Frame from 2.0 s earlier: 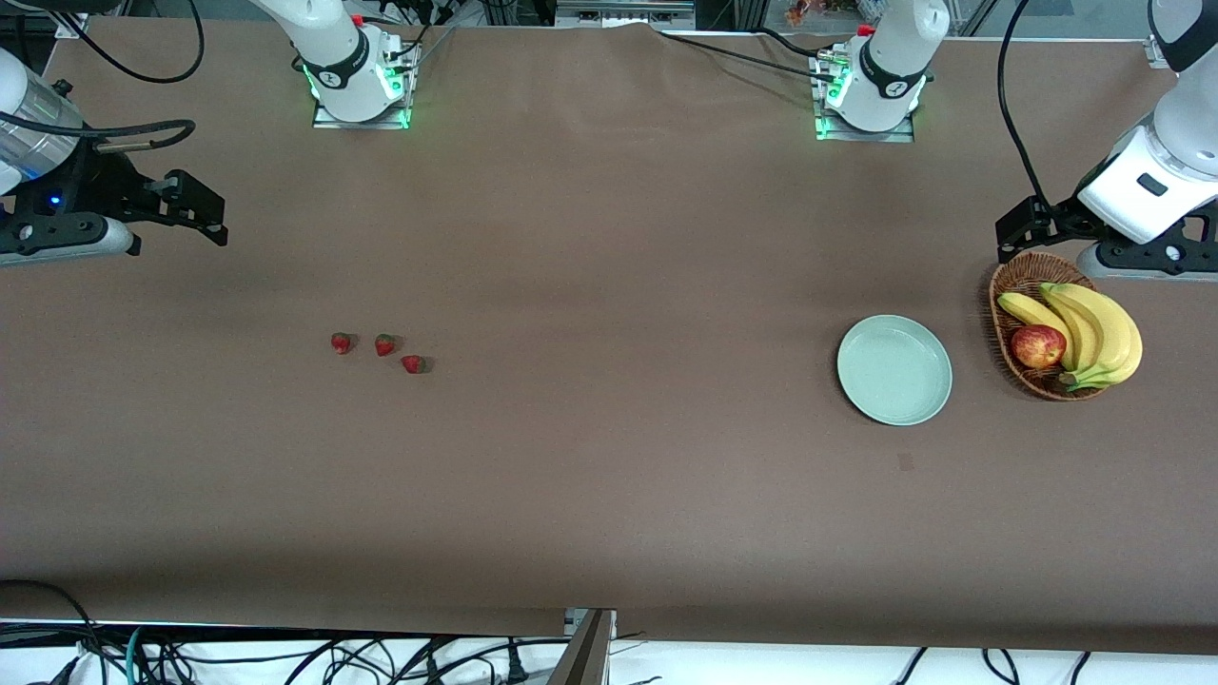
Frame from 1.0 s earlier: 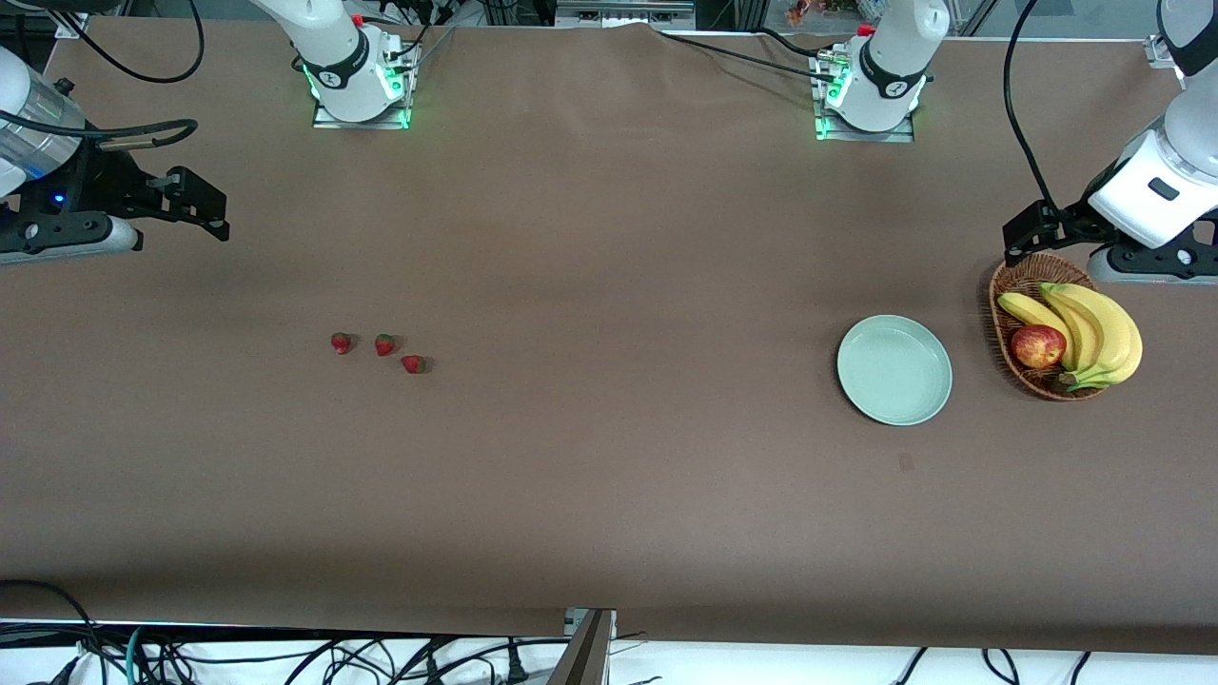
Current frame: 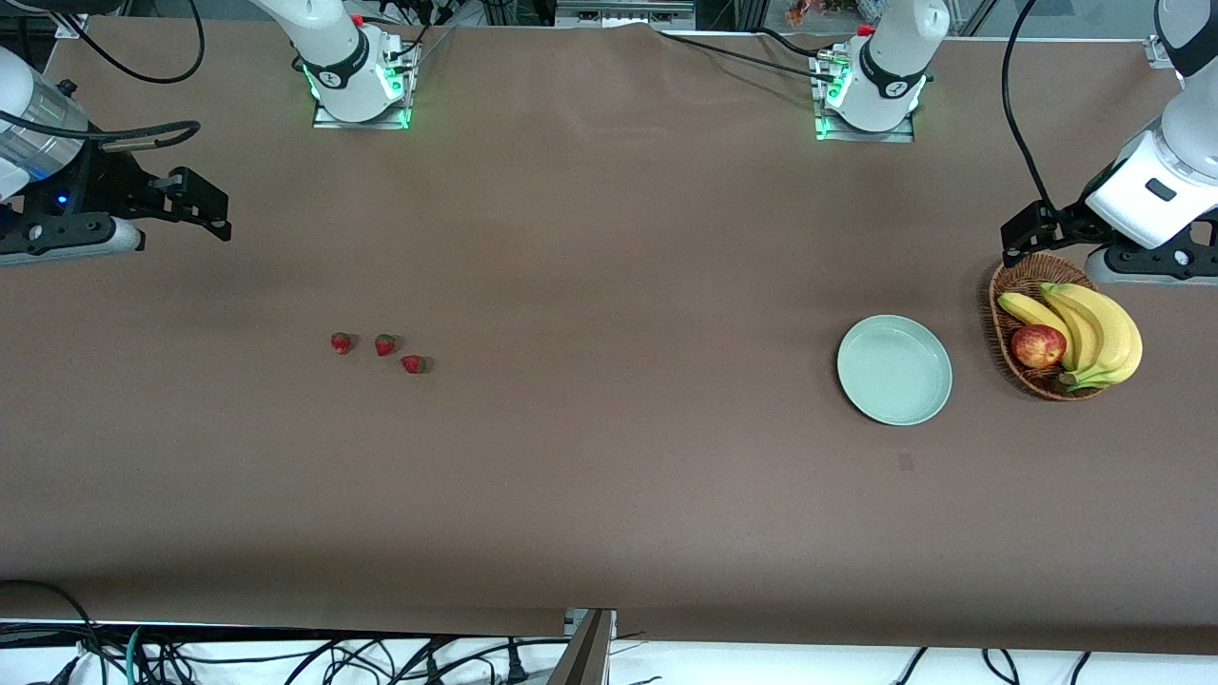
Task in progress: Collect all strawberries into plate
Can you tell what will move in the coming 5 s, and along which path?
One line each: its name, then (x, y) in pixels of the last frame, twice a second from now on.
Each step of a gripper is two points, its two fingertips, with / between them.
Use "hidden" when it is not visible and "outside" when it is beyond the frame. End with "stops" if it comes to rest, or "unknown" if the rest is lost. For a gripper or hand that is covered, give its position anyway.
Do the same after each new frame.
red strawberry: (341, 342) (341, 342) (341, 342) (341, 342) (341, 342) (341, 342) (341, 342) (341, 342) (344, 342) (381, 342) (569, 329)
robot's right gripper: (147, 244)/(225, 235) (150, 243)/(228, 234) (151, 243)/(229, 234) (215, 285)/(283, 277) (286, 328)/(342, 321) (297, 346)/(346, 341) (303, 349)/(348, 346) (315, 348)/(346, 345) (324, 347)/(340, 346) (363, 348)/(380, 349) (551, 335)/(567, 340)

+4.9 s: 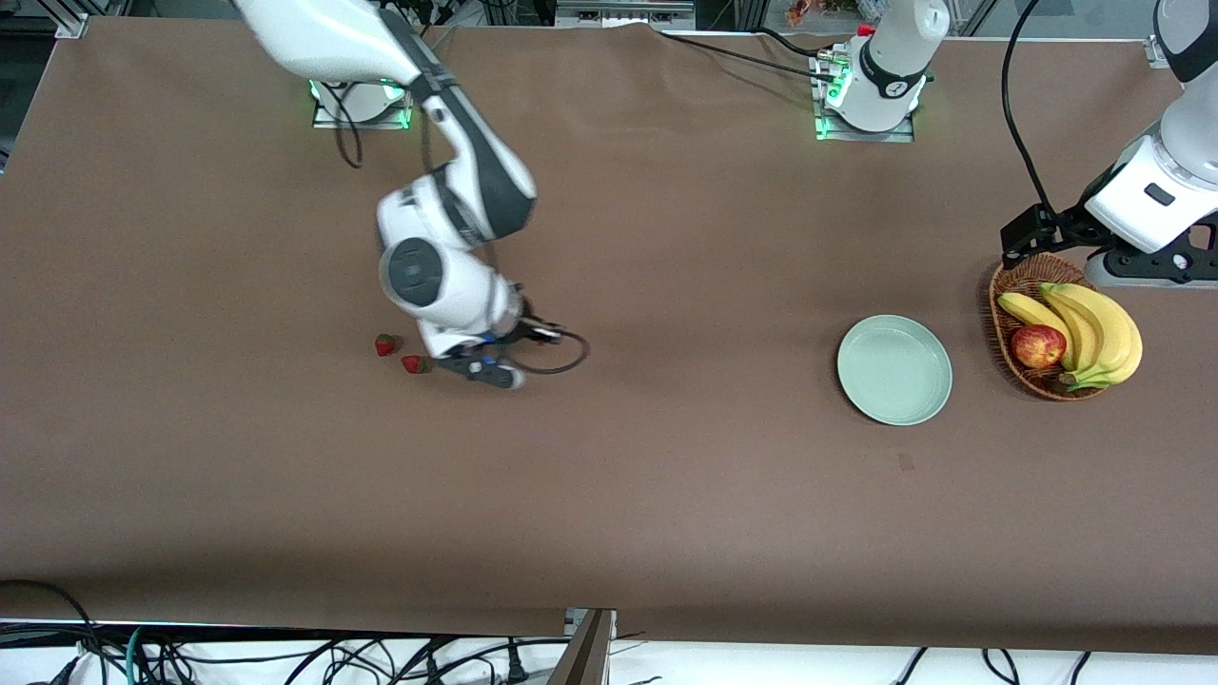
red strawberry: (554, 331) (681, 311) (719, 302) (734, 294) (737, 293) (737, 293) (737, 293) (737, 293) hidden hidden hidden
red strawberry: (413, 363) (413, 363) (413, 363) (413, 363) hidden hidden hidden hidden (421, 363) (426, 365) (489, 351)
robot's left gripper: (1008, 262)/(1086, 265) (1008, 262)/(1086, 265) (1007, 262)/(1085, 264) (954, 256)/(1022, 261) (842, 267)/(902, 263) (754, 288)/(807, 287) (739, 301)/(785, 300) (720, 296)/(764, 290) (710, 296)/(746, 290) (715, 292)/(731, 289) (750, 279)/(767, 277)
robot's right gripper: (531, 334)/(547, 339) (669, 319)/(684, 326) (658, 323)/(694, 340) (564, 348)/(610, 365) (416, 383)/(468, 386) (340, 389)/(390, 386) (372, 381)/(418, 380) (393, 370)/(435, 369) (413, 364)/(436, 363) (418, 362)/(435, 362) (465, 360)/(483, 362)

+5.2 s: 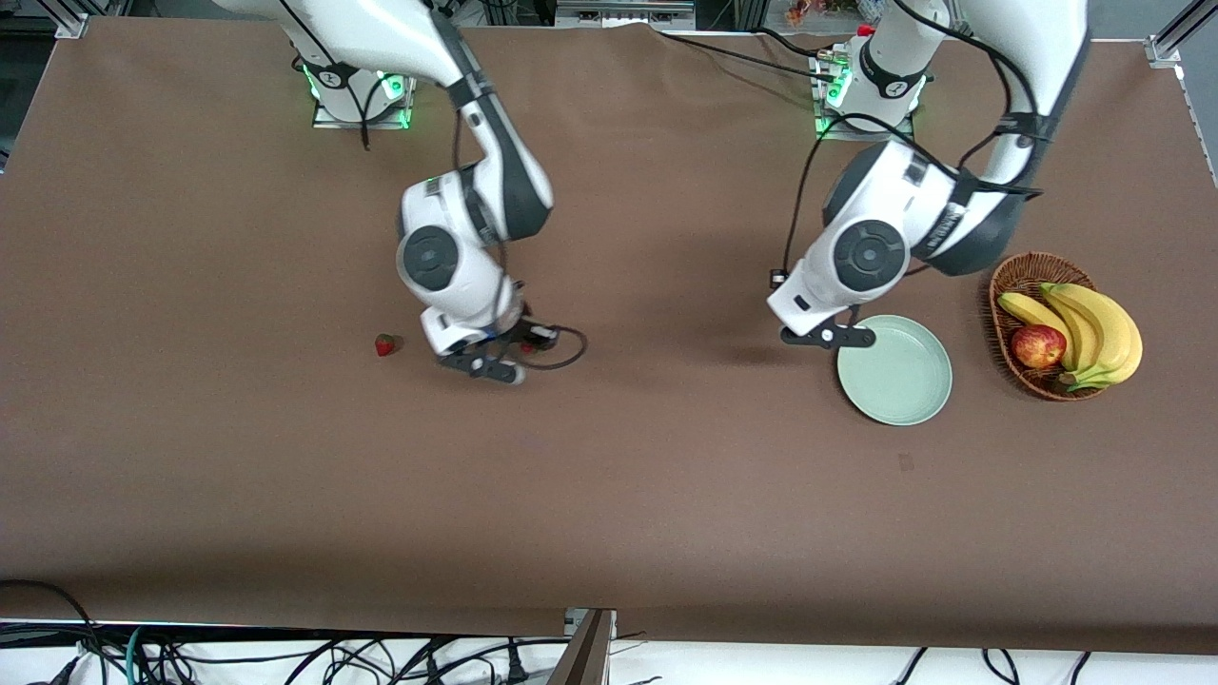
red strawberry: (540, 339) (669, 314) (676, 316) (675, 315) (674, 314) hidden hidden hidden hidden hidden hidden
robot's left gripper: (799, 286)/(818, 287) (889, 336)/(904, 347) (873, 355)/(885, 371) (871, 330)/(900, 371) (819, 306)/(860, 334) (727, 304)/(777, 314) (662, 311)/(709, 308) (662, 314)/(708, 313) (670, 316)/(696, 315) (674, 319)/(690, 318) (722, 315)/(740, 313)
robot's right gripper: (525, 342)/(543, 346) (649, 319)/(665, 326) (669, 312)/(690, 321) (647, 309)/(691, 328) (515, 335)/(570, 348) (373, 347)/(430, 349) (346, 346)/(395, 342) (358, 349)/(399, 345) (375, 350)/(396, 347) (394, 350)/(409, 349) (458, 353)/(473, 354)

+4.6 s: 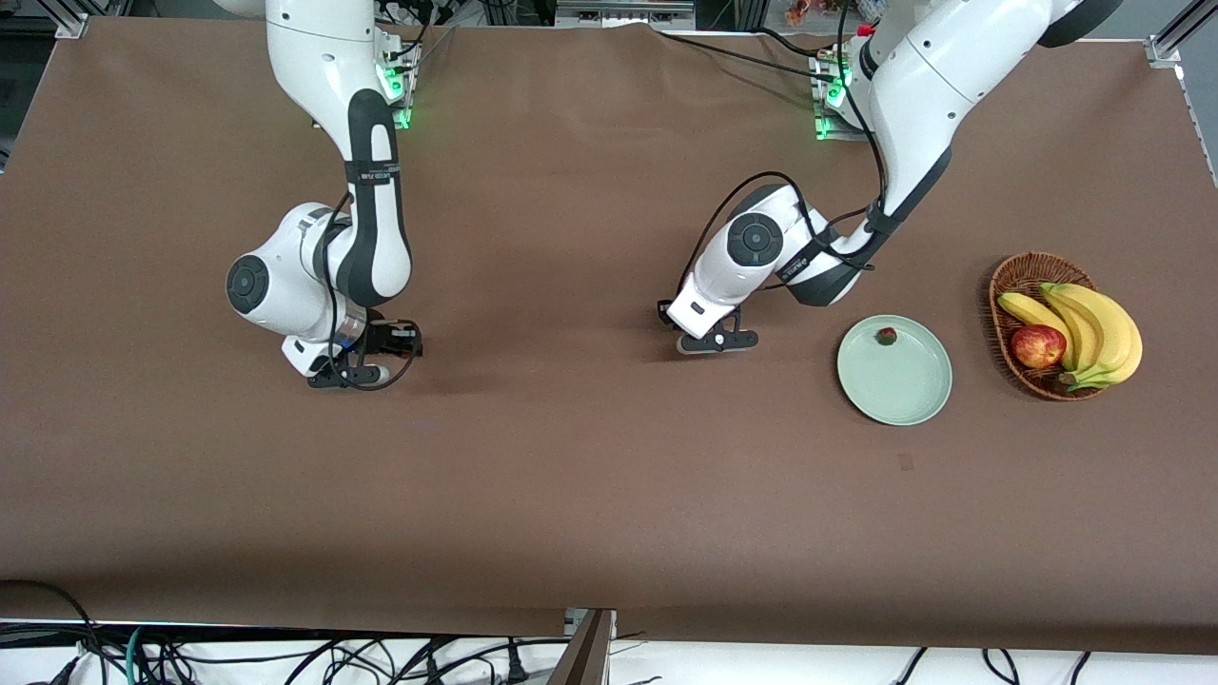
robot's left gripper: (676, 323)/(692, 322) (743, 309)/(762, 308) (832, 321)/(852, 327) (889, 350)/(902, 363) (858, 353)/(869, 369) (853, 333)/(881, 374) (782, 319)/(823, 350) (702, 320)/(746, 343) (664, 322)/(710, 336) (674, 327)/(709, 338) (682, 327)/(698, 331)
robot's right gripper: (403, 352)/(418, 351) (500, 347)/(515, 349) (606, 345)/(621, 352) (672, 334)/(686, 341) (674, 323)/(710, 339) (611, 324)/(658, 348) (464, 309)/(524, 327) (442, 304)/(503, 318) (383, 294)/(448, 303) (294, 257)/(361, 264) (183, 234)/(254, 240)

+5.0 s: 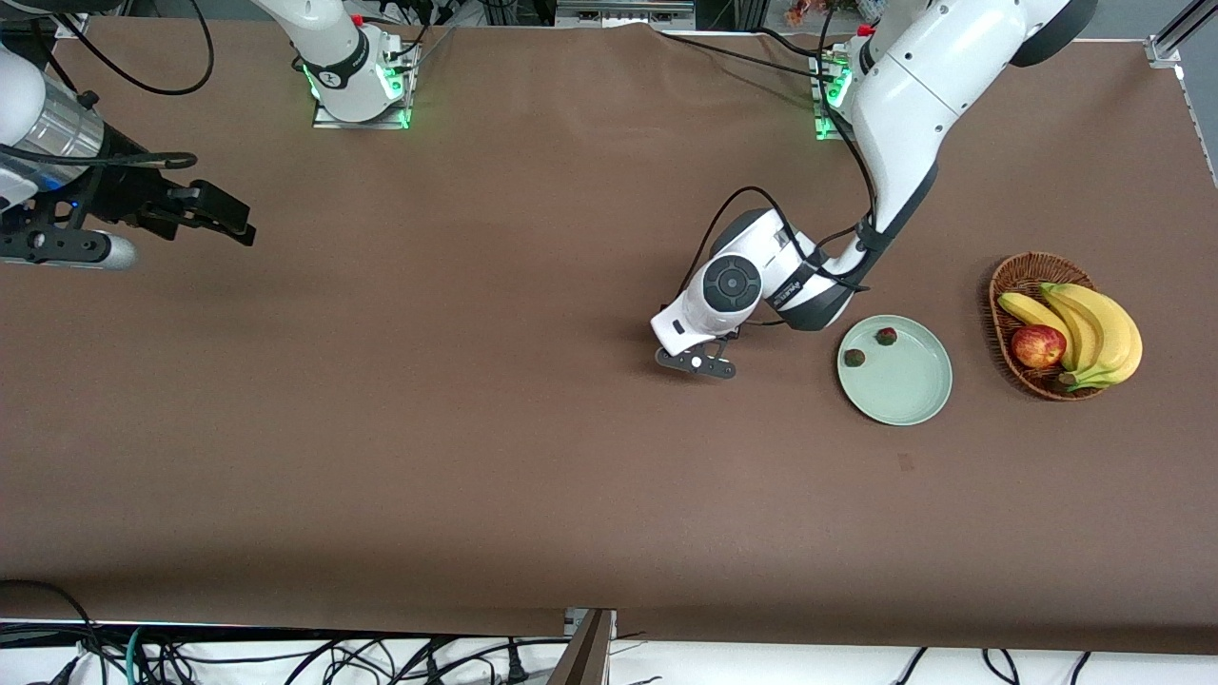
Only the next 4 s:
robot's left gripper: (683, 327)/(699, 331) (740, 319)/(757, 323) (849, 337)/(865, 349) (880, 355)/(890, 370) (886, 354)/(899, 381) (899, 317)/(927, 361) (935, 282)/(983, 314) (983, 276)/(1056, 288) (1017, 281)/(1093, 282)
robot's right gripper: (180, 234)/(251, 240) (171, 235)/(245, 238) (163, 236)/(238, 239) (160, 241)/(235, 244) (157, 243)/(232, 247) (160, 256)/(233, 261) stops

